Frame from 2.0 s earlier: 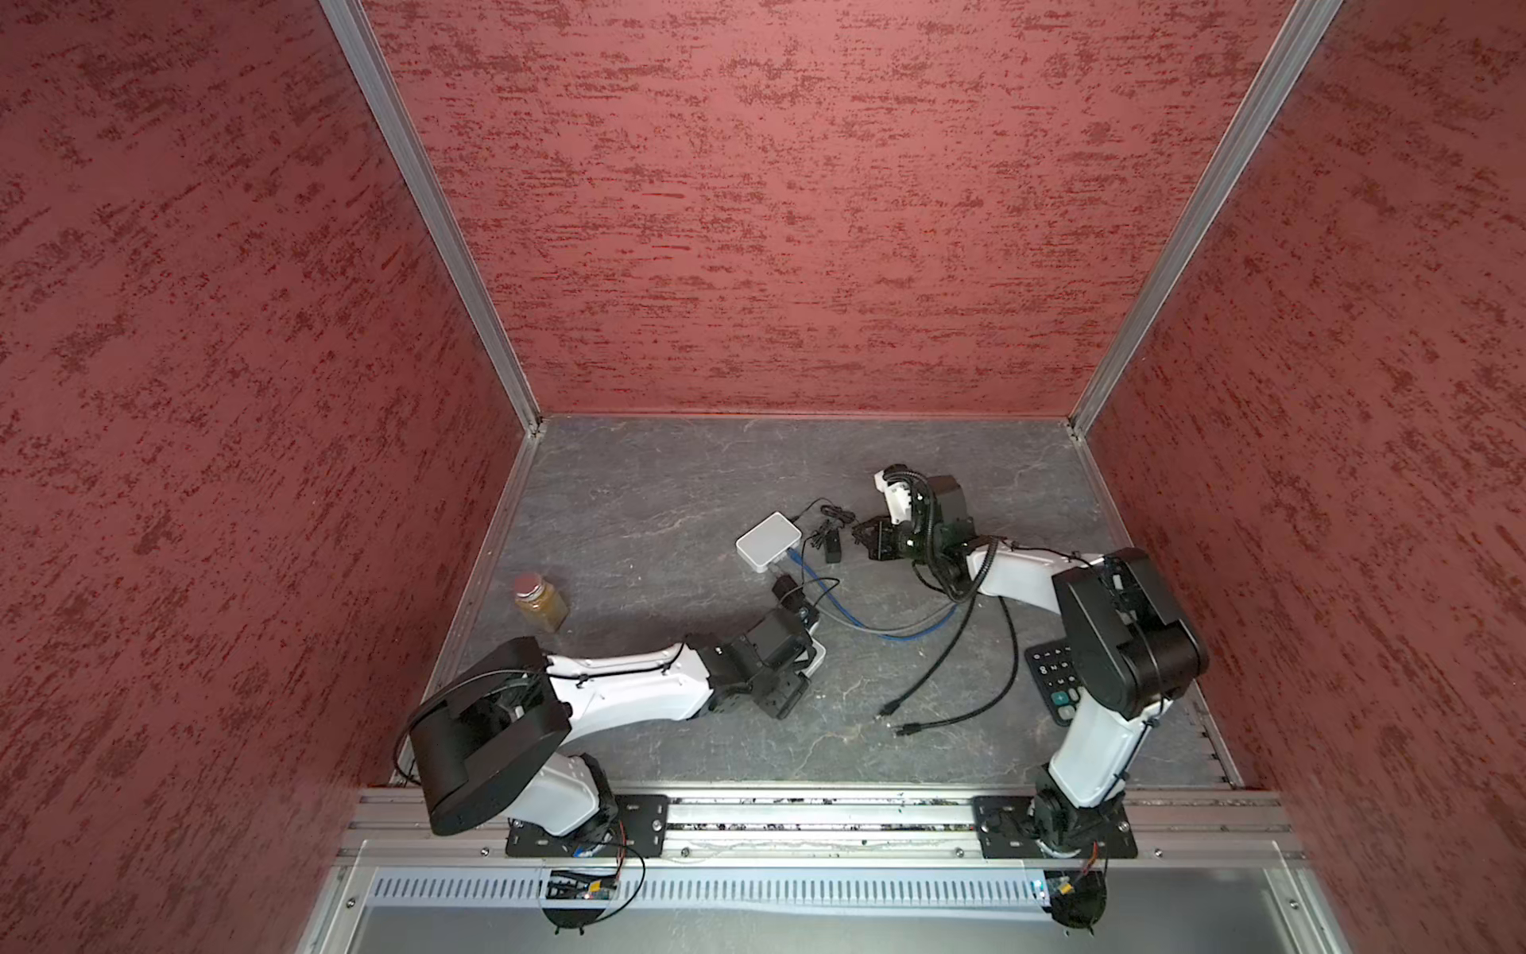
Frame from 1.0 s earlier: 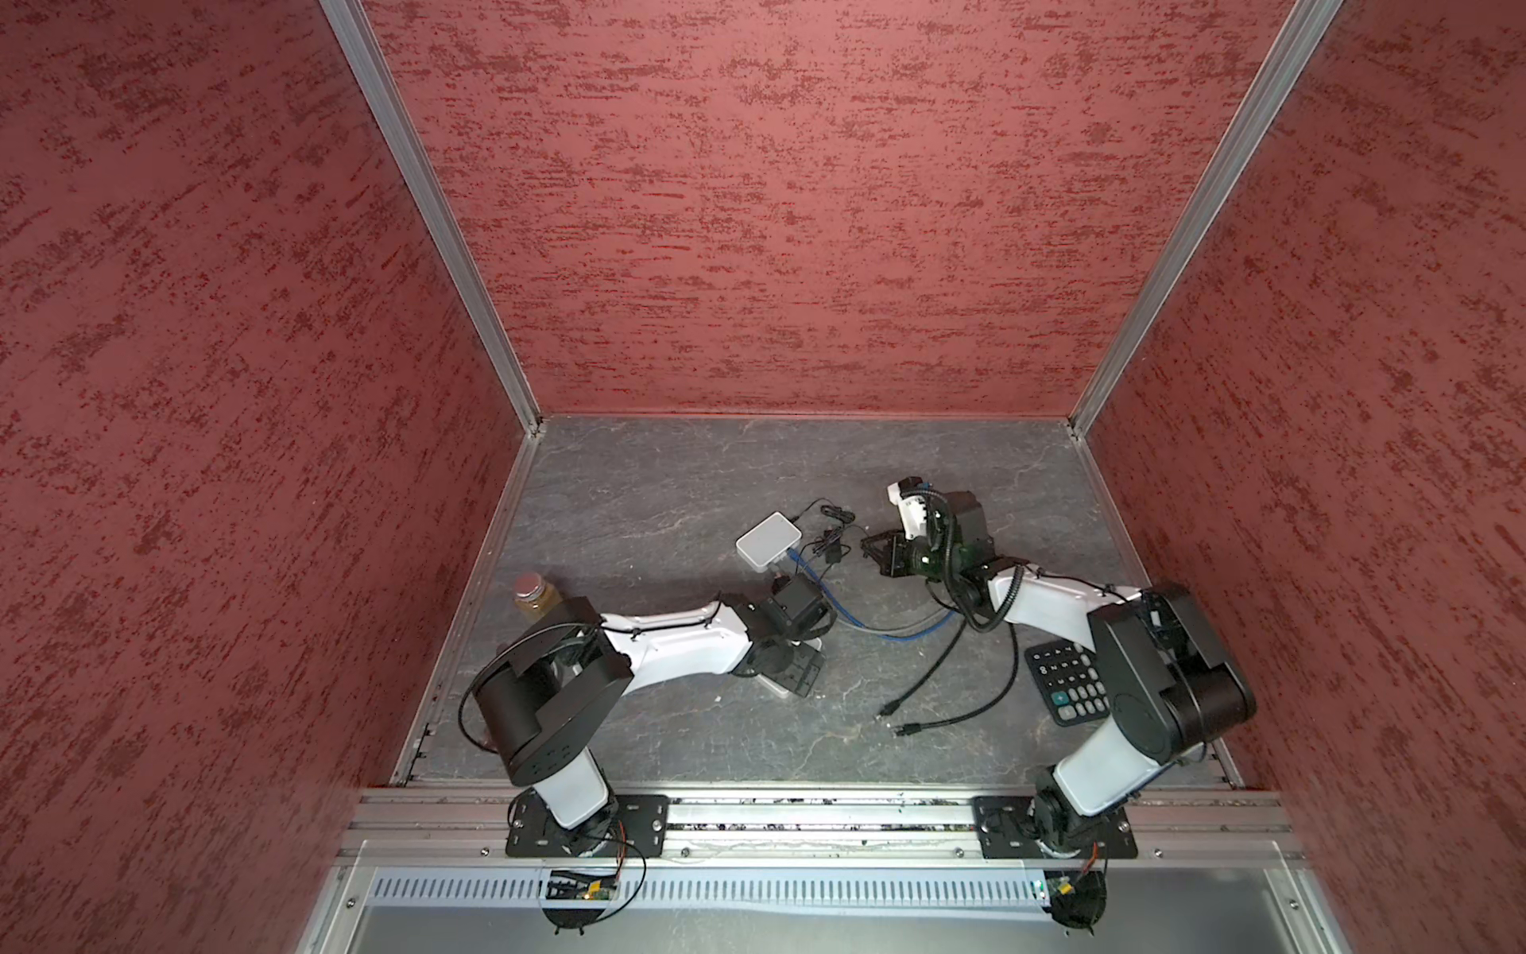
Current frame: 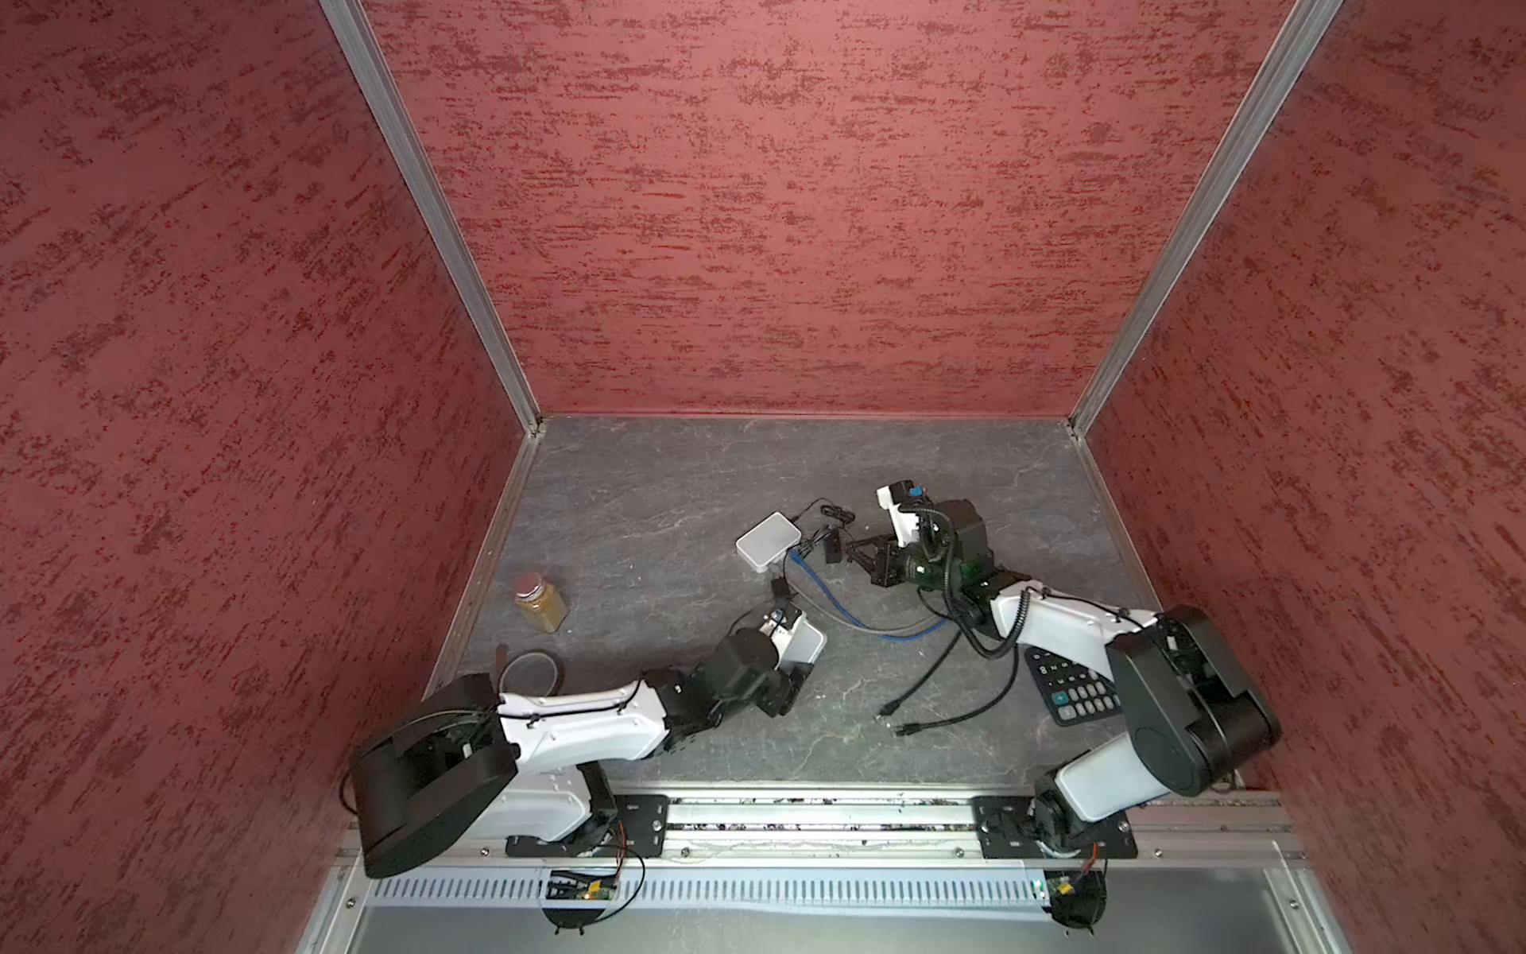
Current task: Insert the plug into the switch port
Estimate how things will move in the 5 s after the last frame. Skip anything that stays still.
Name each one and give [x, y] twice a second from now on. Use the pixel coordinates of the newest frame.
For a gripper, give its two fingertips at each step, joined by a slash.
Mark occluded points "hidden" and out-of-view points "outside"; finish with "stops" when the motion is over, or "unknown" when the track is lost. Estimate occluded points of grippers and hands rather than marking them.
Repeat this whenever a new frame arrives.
small white network switch: [799, 644] [806, 622] [800, 612] [790, 601] [785, 599] [781, 597] stops
black power adapter with thin cord: [780, 589] [777, 591] hidden hidden hidden hidden hidden hidden hidden hidden [768, 639]
robot's left gripper: [774, 641]/[808, 668] [782, 615]/[816, 645] [784, 598]/[819, 630] [770, 594]/[806, 625] [764, 589]/[801, 620] stops
robot's right gripper: [846, 547]/[848, 546] [826, 549]/[828, 549] [807, 549]/[809, 548] [799, 550]/[801, 549] [789, 558]/[790, 556] [785, 555]/[786, 554] stops

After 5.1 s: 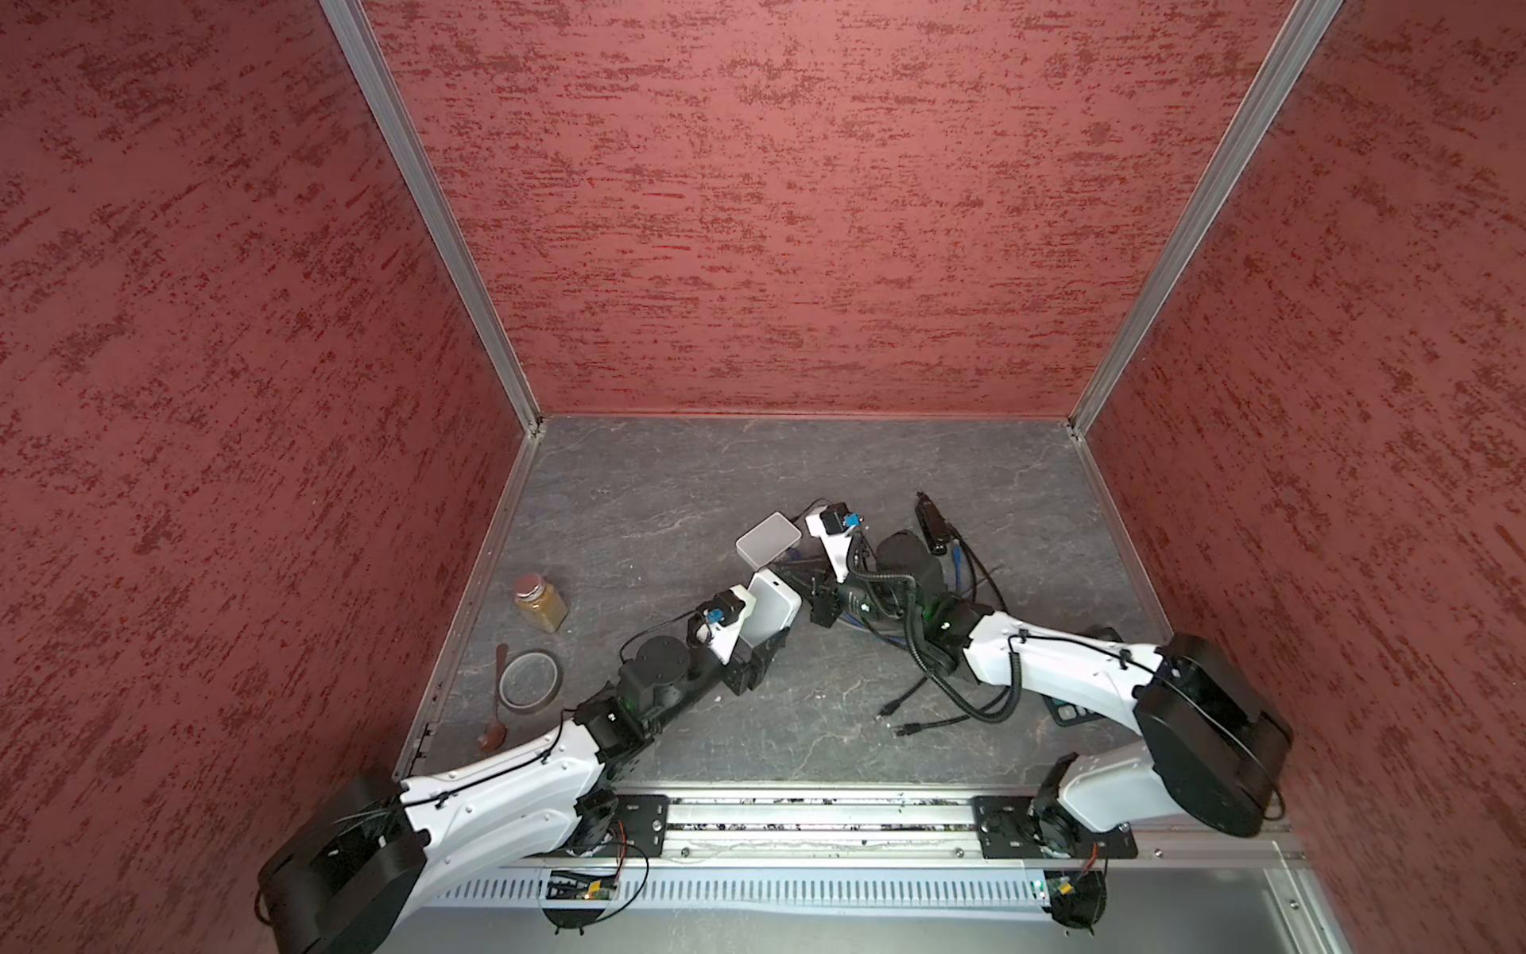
small white network switch: [768, 603] [732, 603] [689, 584] [670, 595] stops
robot's left gripper: [751, 598]/[786, 628] [719, 610]/[757, 632] [662, 586]/[704, 582] [650, 603]/[690, 593] [647, 613]/[696, 598] [662, 629]/[705, 617] [680, 651]/[704, 645] [710, 636]/[711, 636] [779, 608]/[780, 609] [793, 596]/[794, 598] [800, 597]/[801, 598]
robot's right gripper: [779, 567]/[779, 567] [800, 587]/[800, 586] [799, 591]/[803, 588] [799, 591]/[804, 588] [798, 591]/[804, 587] [798, 590]/[805, 586] [799, 592]/[805, 588] [802, 595]/[808, 591] [806, 586]/[812, 580] [822, 595]/[827, 589] [823, 611]/[828, 605]

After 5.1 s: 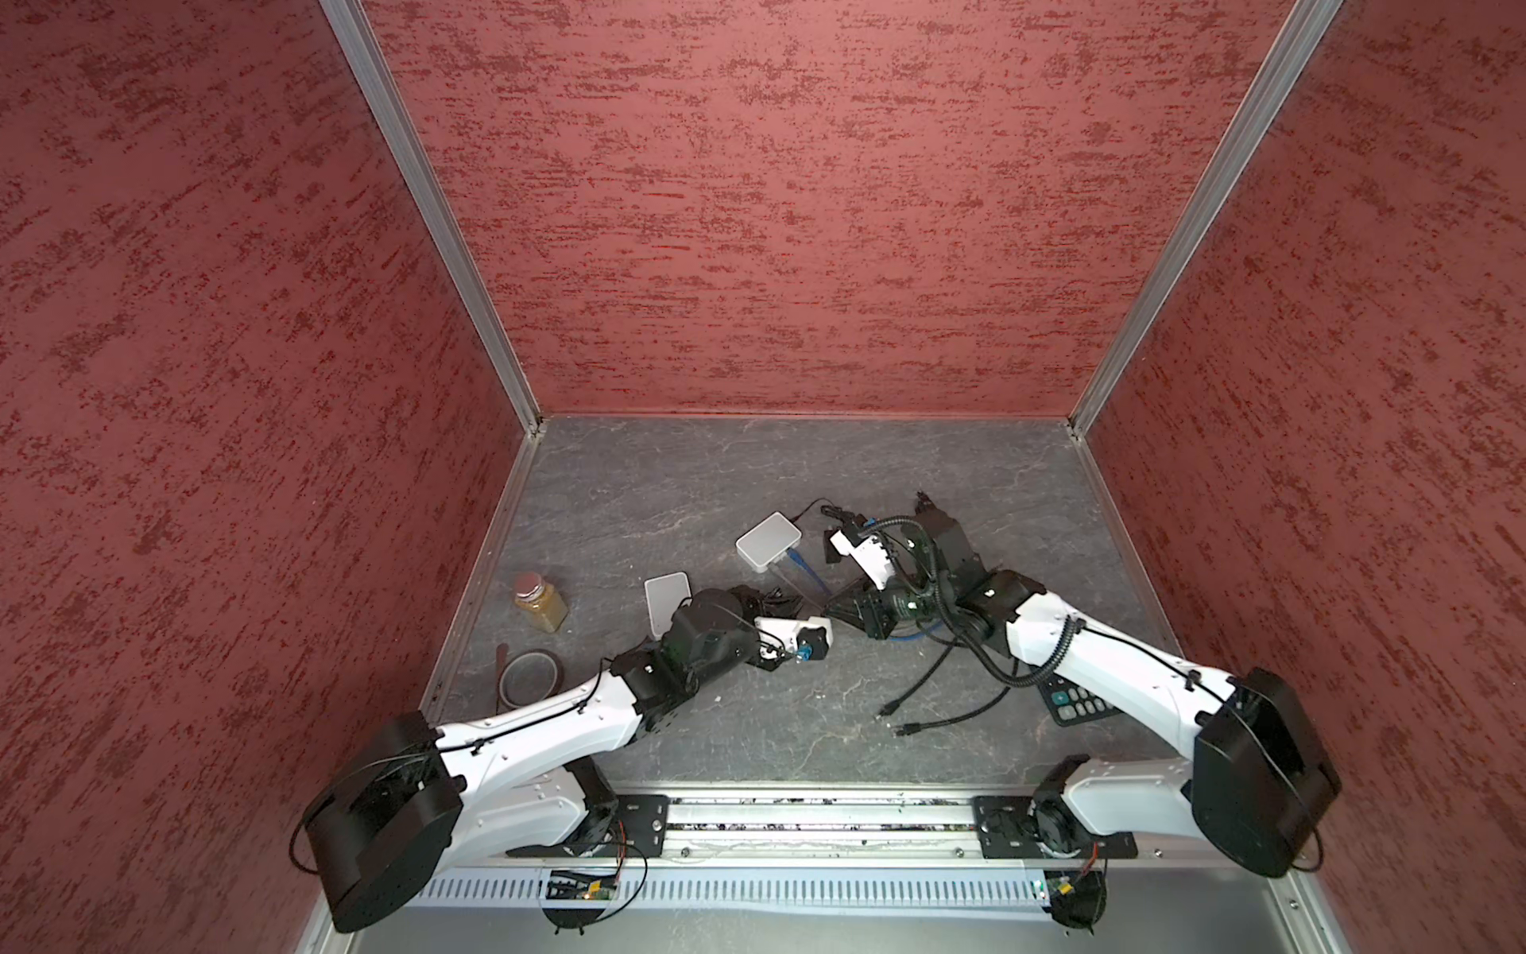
robot's left gripper: [801, 599]/[801, 600] [799, 604]/[799, 605] [803, 597]/[803, 599] [803, 598]/[803, 599] [803, 598]/[803, 599] [803, 597]/[803, 599] [803, 597]/[803, 599] [802, 598]/[802, 600] [801, 583]/[803, 604] [747, 524]/[777, 549] [675, 594]/[716, 595]
robot's right gripper: [824, 607]/[829, 603] [827, 614]/[831, 609] [822, 621]/[827, 615] [819, 619]/[822, 615] [816, 618]/[820, 614] [815, 621]/[819, 616] [815, 622]/[819, 617] [816, 621]/[818, 618] [813, 616]/[815, 614] [823, 589]/[825, 588] [833, 560]/[835, 559]

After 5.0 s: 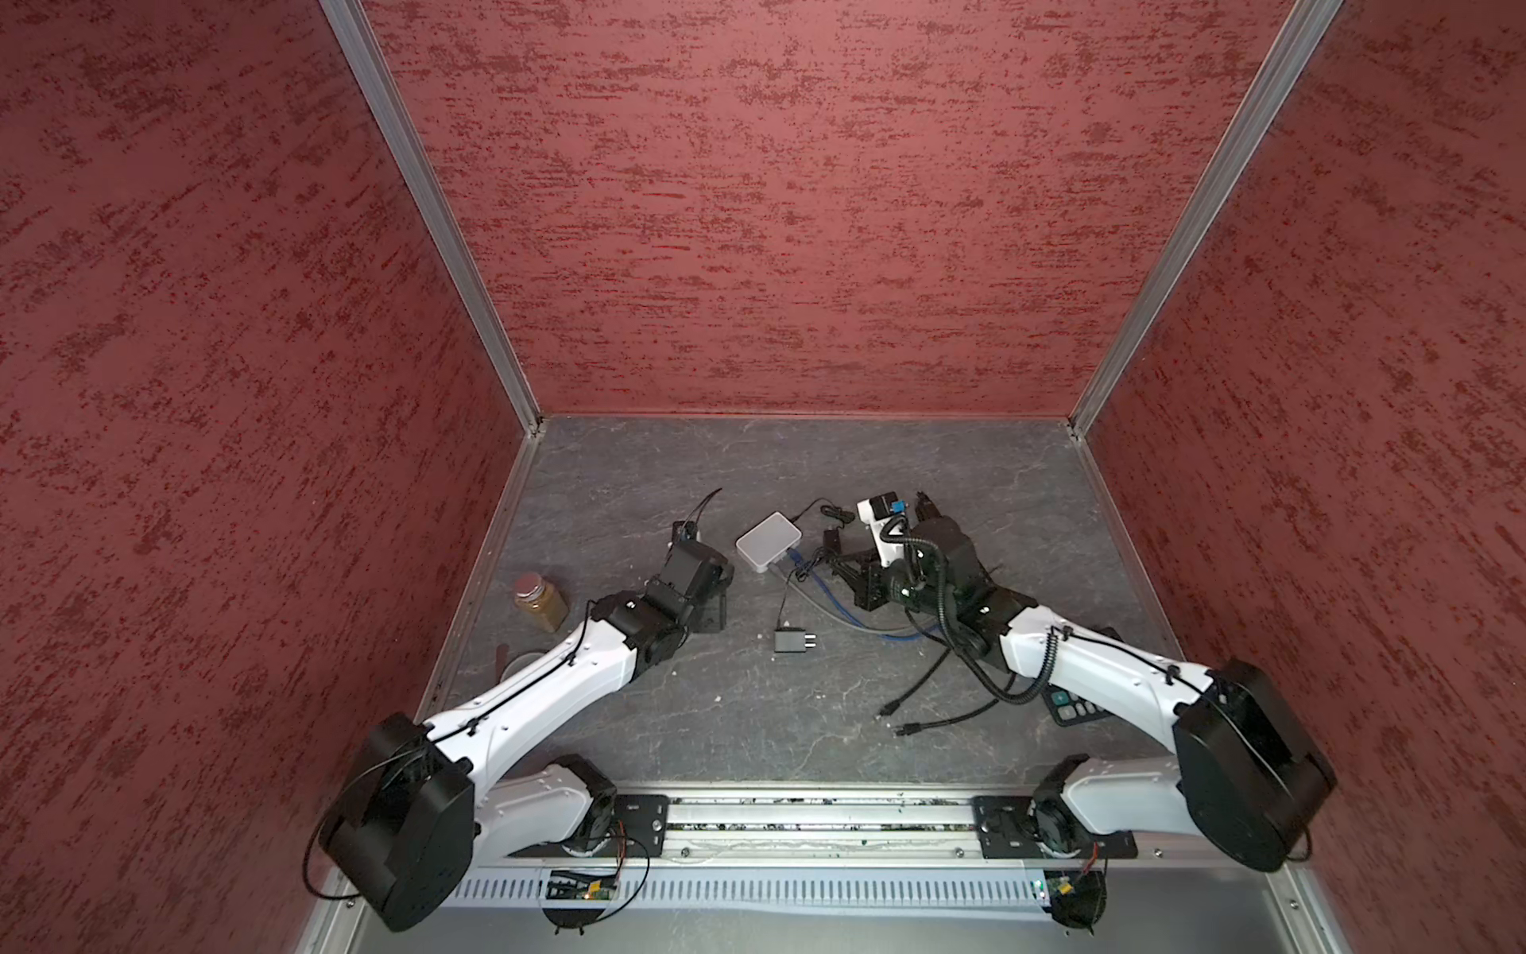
small white network switch: hidden [672, 613] [671, 615] [677, 615] [695, 613] [738, 612] [781, 611] [804, 607] stops
robot's left gripper: [675, 594]/[716, 595] [640, 620]/[699, 604] [645, 609]/[699, 593] [654, 608]/[692, 597] [682, 596]/[722, 593] [731, 578]/[770, 594] [778, 594]/[806, 632] [792, 586]/[817, 629] stops

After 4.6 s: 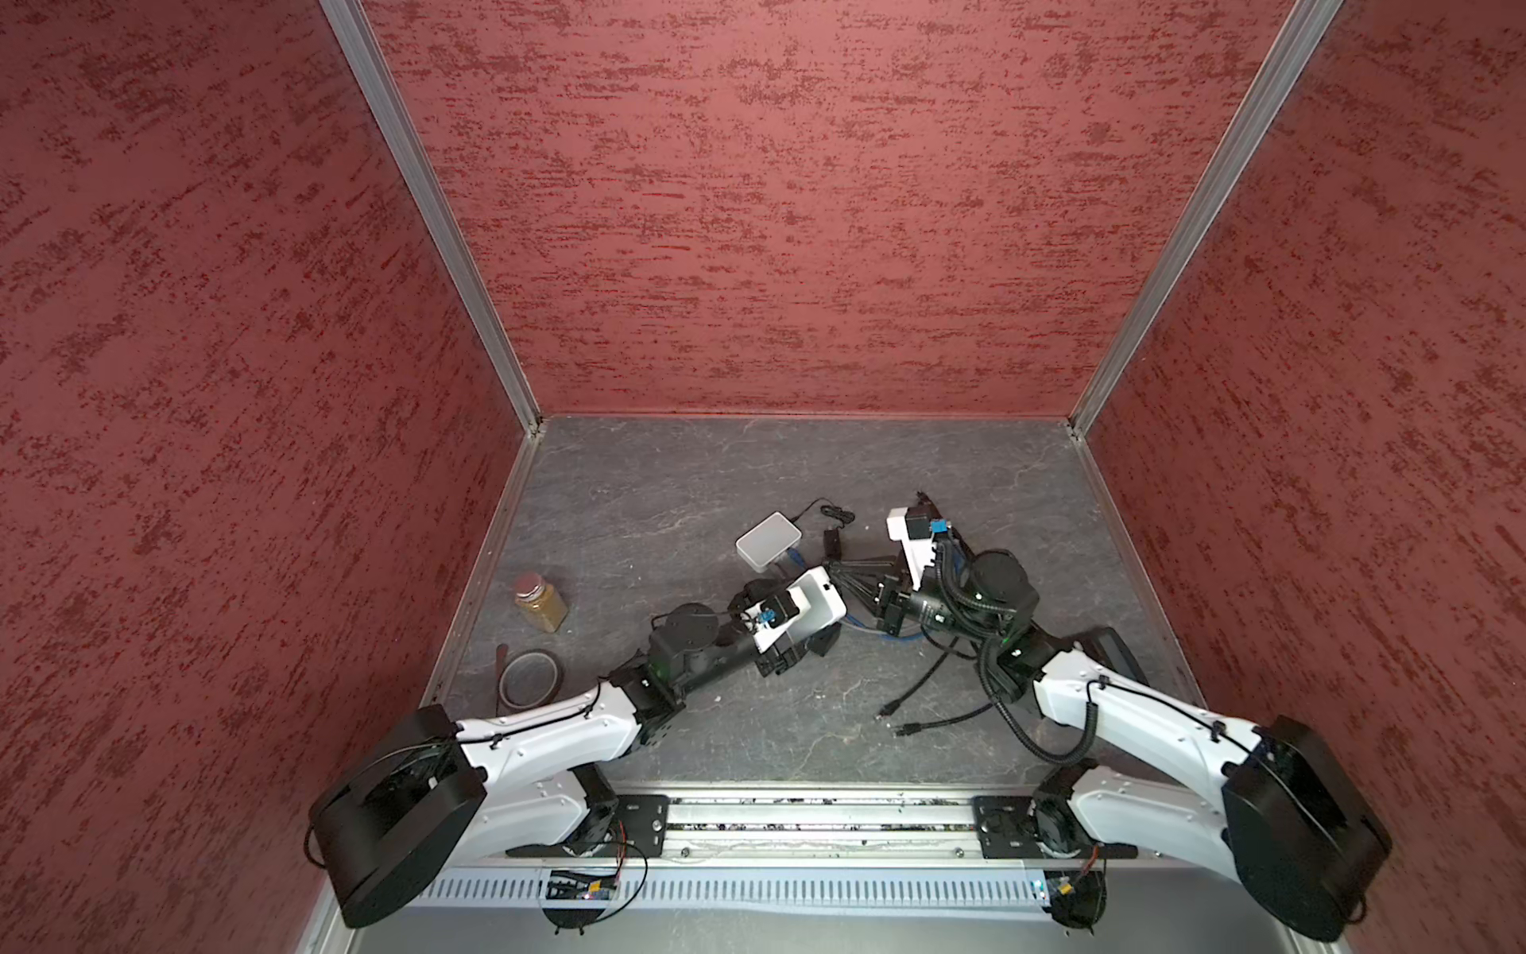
small white network switch: [811, 603] [811, 603] [801, 599] [793, 591] [786, 584] [785, 582] [784, 580] [764, 572] [740, 581] [745, 646] [751, 663]
robot's left gripper: [802, 581]/[828, 625] [802, 584]/[827, 627] [793, 577]/[821, 619] [780, 574]/[809, 615] [774, 562]/[806, 601] [773, 561]/[806, 600] [774, 559]/[806, 599] [752, 560]/[788, 590] [717, 573]/[758, 585] [722, 644]/[762, 652] [735, 640]/[774, 653]
robot's right gripper: [831, 568]/[832, 566] [825, 573]/[826, 571] [815, 566]/[817, 564] [800, 563]/[801, 560] [793, 552]/[794, 550] [793, 554]/[795, 551] [794, 558]/[796, 556] [776, 545]/[778, 543] [781, 559]/[797, 549] [838, 529]/[857, 519] [843, 531]/[862, 521]

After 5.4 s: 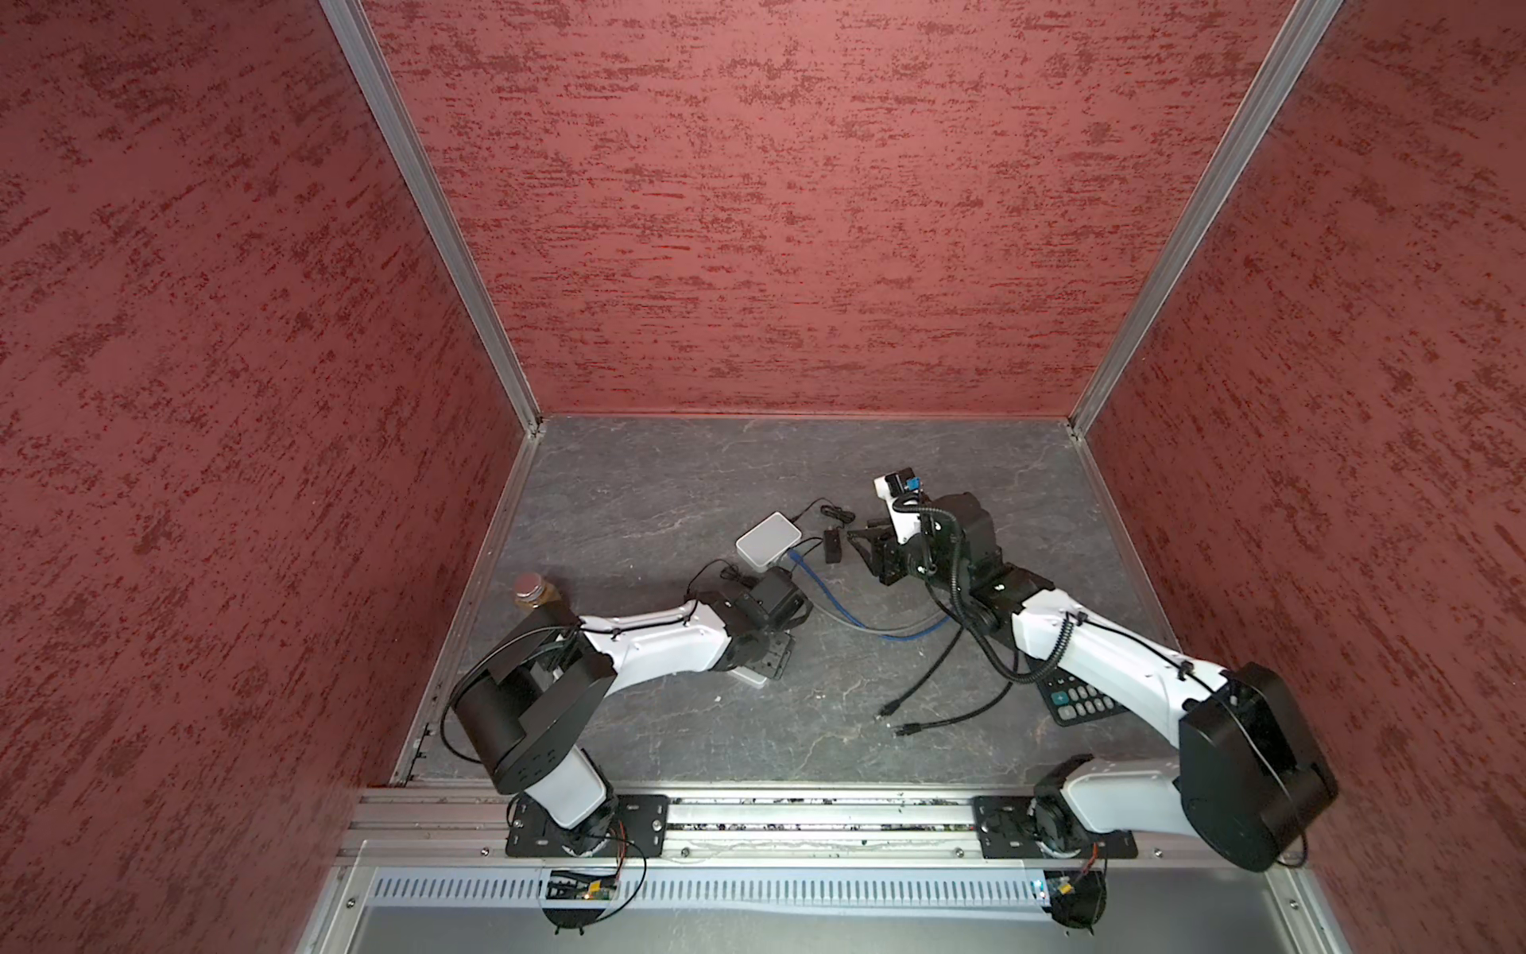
black ethernet cable: [951, 637] [951, 637] [951, 637] [951, 637] [951, 637] [951, 637] [951, 637] [951, 637] [944, 626] [939, 615] [937, 608]
robot's left gripper: [741, 636]/[778, 655] [730, 620]/[782, 646] [719, 588]/[777, 604] [757, 600]/[812, 622] [769, 593]/[824, 616] [766, 596]/[819, 619] [765, 592]/[819, 614] [765, 589]/[818, 612] [762, 589]/[814, 616] [758, 574]/[807, 616] [785, 604]/[805, 667]
robot's right gripper: [851, 534]/[870, 524] [853, 534]/[873, 522] [858, 571]/[874, 549] [880, 583]/[894, 562] [909, 632]/[911, 607] [918, 690]/[916, 666] [906, 698]/[903, 680] [897, 710]/[894, 694] [885, 690]/[884, 686] [871, 652]/[872, 649] [859, 646]/[860, 643]

